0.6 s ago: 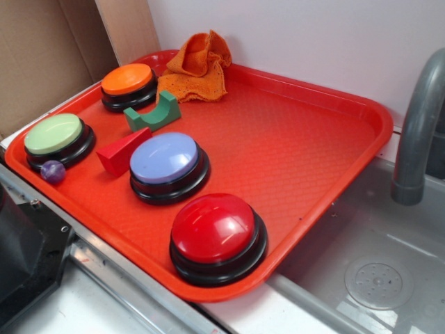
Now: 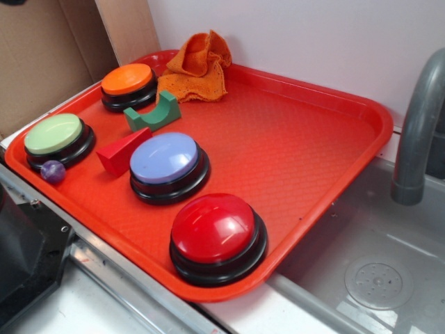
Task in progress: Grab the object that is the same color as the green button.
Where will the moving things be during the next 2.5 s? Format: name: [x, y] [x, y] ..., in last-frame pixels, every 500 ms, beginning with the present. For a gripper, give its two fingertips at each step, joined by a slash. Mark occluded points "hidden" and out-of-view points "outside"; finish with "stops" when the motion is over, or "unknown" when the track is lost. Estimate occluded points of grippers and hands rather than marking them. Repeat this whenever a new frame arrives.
robot's right gripper: outside outside/[70, 2] [78, 49]/[115, 55] [113, 100]/[151, 107] [125, 128]/[159, 135] [128, 131]/[158, 136]

